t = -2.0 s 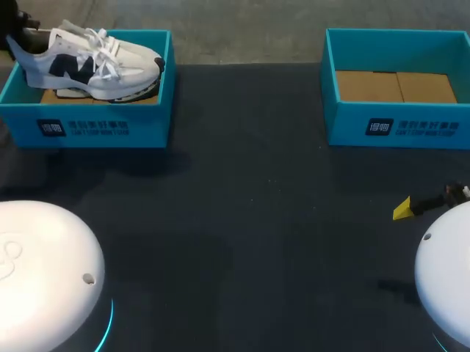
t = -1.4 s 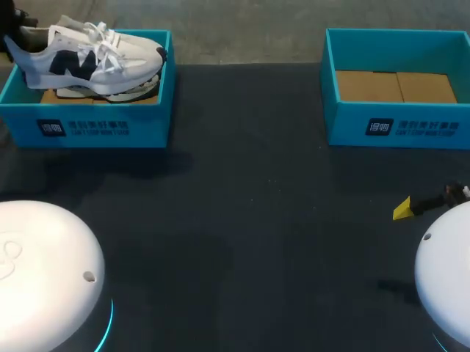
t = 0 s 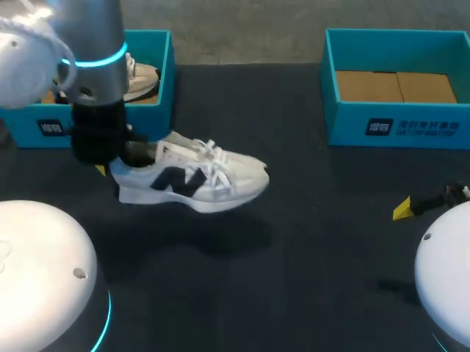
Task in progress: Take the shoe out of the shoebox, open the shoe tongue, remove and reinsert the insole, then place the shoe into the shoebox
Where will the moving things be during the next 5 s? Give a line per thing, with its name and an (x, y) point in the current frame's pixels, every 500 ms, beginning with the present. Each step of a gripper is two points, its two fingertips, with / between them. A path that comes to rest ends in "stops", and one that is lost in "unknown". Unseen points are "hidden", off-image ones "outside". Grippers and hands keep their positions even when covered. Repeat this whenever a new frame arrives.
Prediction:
white sneaker with black logo: (189, 175) (218, 196) (221, 199) (245, 210) (262, 223) (269, 224) stops
robot's left gripper: (115, 171)/(106, 170) (145, 194)/(136, 193) (146, 196)/(138, 195) (172, 210)/(164, 210) (194, 220)/(186, 220) (204, 220)/(196, 219) (206, 220)/(199, 219) (208, 222)/(194, 220) (218, 212)/(178, 211) (203, 195)/(162, 201) (197, 188)/(155, 202)

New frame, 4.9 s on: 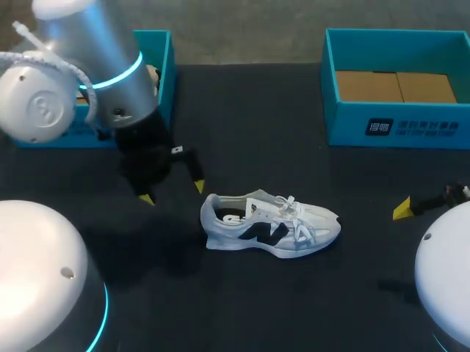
robot's left gripper: (198, 189)/(156, 200) (177, 180)/(140, 205) (166, 174)/(134, 205) (169, 172)/(148, 208) (164, 181)/(154, 215) (165, 187)/(161, 213) (173, 190)/(168, 217) (190, 194)/(185, 223) (177, 196)/(173, 225) (174, 196)/(169, 226) (191, 199)/(188, 229)

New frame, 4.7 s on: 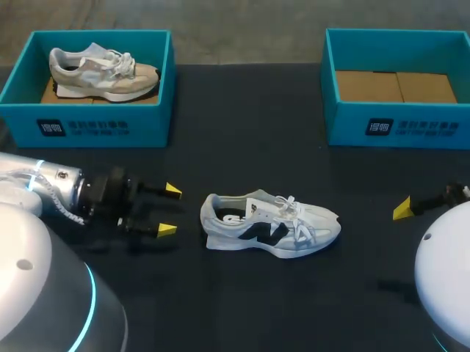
robot's left gripper: (180, 196)/(176, 227) (197, 203)/(194, 233) (207, 205)/(204, 235) (216, 208)/(213, 238) (224, 209)/(221, 239) (229, 208)/(227, 238) (236, 210)/(234, 240) stops
robot's right gripper: (394, 218)/(417, 250) (394, 218)/(417, 250) (394, 218)/(417, 250) (394, 218)/(417, 250) (394, 218)/(417, 250) (394, 218)/(417, 250) (394, 218)/(417, 250) (394, 218)/(417, 250) (394, 218)/(417, 250) (383, 197)/(413, 225) (358, 169)/(398, 192)

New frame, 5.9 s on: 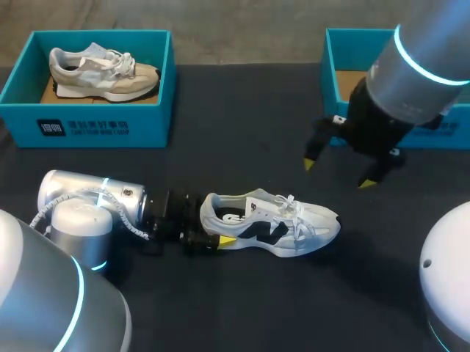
robot's right gripper: (309, 167)/(355, 183) (306, 166)/(353, 179) (301, 170)/(349, 170) (271, 177)/(317, 175) (256, 180)/(301, 174) (244, 193)/(286, 183) (236, 202)/(276, 191) (235, 210)/(273, 197) (245, 213)/(279, 198) (261, 212)/(291, 194) (271, 209)/(298, 188)

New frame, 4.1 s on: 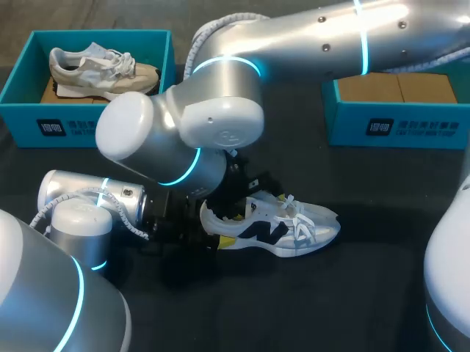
robot's right gripper: (247, 214)/(280, 198) (264, 211)/(294, 191) (272, 208)/(300, 187) (265, 212)/(298, 193) (267, 214)/(285, 206) (276, 208)/(277, 207) (287, 204)/(288, 204) (309, 207)/(311, 207) (312, 208)/(314, 209) (313, 212)/(314, 212) (301, 204)/(320, 210)

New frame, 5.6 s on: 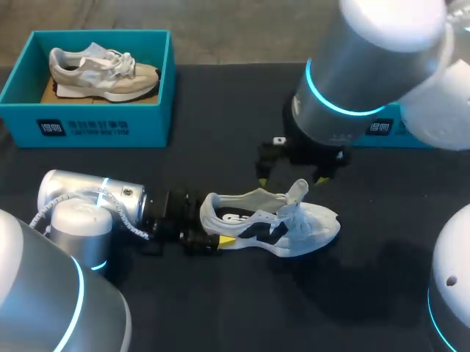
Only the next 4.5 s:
robot's right gripper: (265, 180)/(312, 180) (258, 184)/(272, 178) (258, 189)/(258, 189) (267, 194)/(267, 194) (258, 192)/(258, 192) (245, 190)/(245, 190) (247, 206)/(247, 206) (251, 203)/(251, 203) (258, 214)/(258, 214) (259, 215)/(259, 215)

